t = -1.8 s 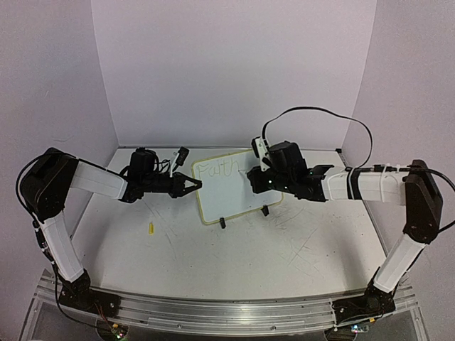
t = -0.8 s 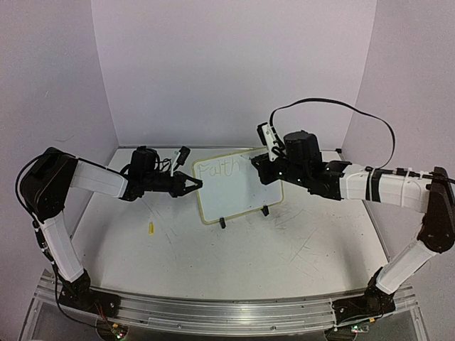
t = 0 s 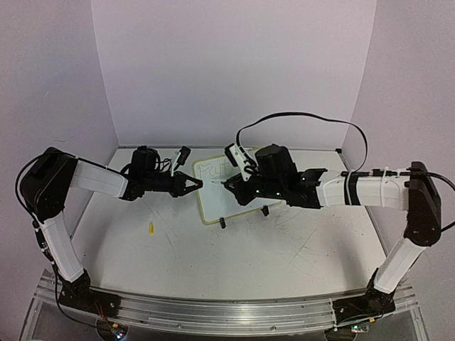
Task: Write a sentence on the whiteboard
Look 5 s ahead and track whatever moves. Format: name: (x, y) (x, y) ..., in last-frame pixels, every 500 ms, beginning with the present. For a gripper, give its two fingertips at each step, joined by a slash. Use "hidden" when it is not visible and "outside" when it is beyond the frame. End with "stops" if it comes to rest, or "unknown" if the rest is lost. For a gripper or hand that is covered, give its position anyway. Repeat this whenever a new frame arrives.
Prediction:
white marker with yellow ink: (224, 183) (220, 189) (220, 192) (220, 188) (217, 189) (215, 192) (217, 192) (218, 192) (220, 191) stops
robot's right gripper: (226, 184)/(228, 183) (222, 190)/(224, 189) (221, 193)/(222, 192) (222, 190)/(224, 189) (218, 189)/(220, 188) (217, 194)/(219, 192) (219, 196)/(220, 195) (222, 192)/(224, 191) (223, 191)/(224, 190) stops

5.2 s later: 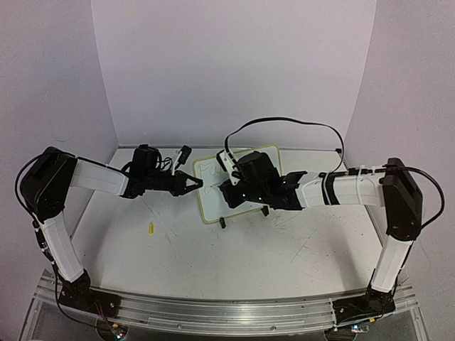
white marker with yellow ink: (220, 187) (222, 190) (224, 194) (224, 203) (219, 205) (224, 192) (228, 185) (226, 186) (226, 189) stops
robot's right gripper: (223, 187)/(224, 186) (223, 187)/(225, 187) (226, 194)/(228, 193) (227, 203)/(228, 202) (219, 208)/(221, 207) (228, 185)/(230, 184) (231, 186)/(232, 185) (228, 187)/(230, 186) (227, 187)/(229, 186) (229, 196)/(231, 195) (231, 194)/(232, 193)

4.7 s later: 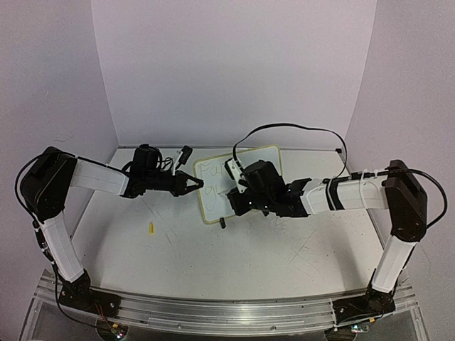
white marker with yellow ink: (227, 195) (228, 189) (228, 185) (230, 188) (232, 184) (235, 175) (231, 178) (230, 180) (233, 184) stops
robot's right gripper: (230, 195)/(232, 194) (231, 189)/(233, 188) (231, 185)/(233, 184) (233, 189)/(235, 188) (234, 194)/(236, 193) (237, 176)/(239, 175) (232, 179)/(234, 178) (233, 181)/(235, 180) (236, 187)/(237, 186) stops

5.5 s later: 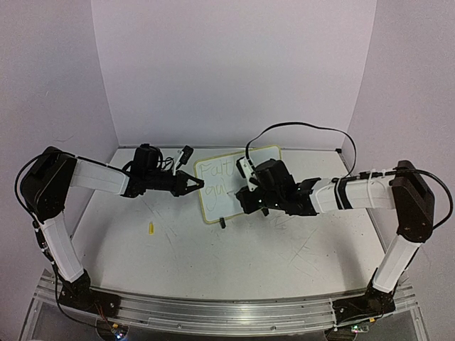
white marker with yellow ink: (236, 194) (243, 177) (243, 177) (241, 179) (240, 181) (242, 184) (240, 186) (236, 189) (238, 188) (240, 186) (241, 182)
robot's right gripper: (238, 195)/(240, 194) (245, 177)/(246, 176) (243, 179)/(245, 178) (240, 181)/(241, 180) (242, 183)/(244, 182) (244, 186)/(245, 185) (241, 187)/(243, 186) (238, 190)/(240, 190) (240, 191)/(241, 190) (243, 188)/(245, 187) (243, 179)/(245, 178)

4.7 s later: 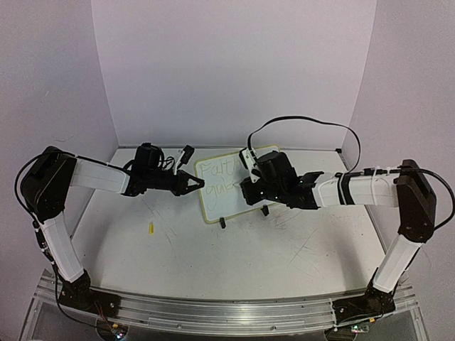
white marker with yellow ink: (241, 185) (241, 180) (241, 177) (242, 181) (245, 186) (248, 185) (246, 182) (245, 183) (249, 180) (251, 178) (247, 181)
robot's right gripper: (243, 184)/(245, 183) (243, 179)/(245, 178) (243, 176)/(245, 175) (244, 180)/(246, 179) (245, 188)/(247, 187) (251, 181)/(253, 180) (248, 184)/(249, 183) (247, 184)/(248, 183) (251, 181)/(253, 181) (253, 179)/(255, 178) (248, 181)/(250, 181)

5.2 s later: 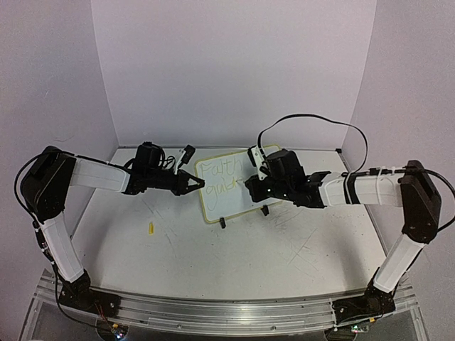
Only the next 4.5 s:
white marker with yellow ink: (245, 183) (255, 182) (258, 179) (259, 179) (257, 179) (256, 181) (257, 183) (260, 187) (252, 191) (263, 176)
robot's right gripper: (248, 183)/(249, 183) (256, 189)/(258, 188) (260, 179)/(262, 179) (261, 180)/(263, 179) (259, 179)/(260, 179) (257, 181)/(258, 181) (259, 184)/(261, 183) (262, 188)/(264, 188) (253, 191)/(255, 190) (269, 167)/(271, 167)

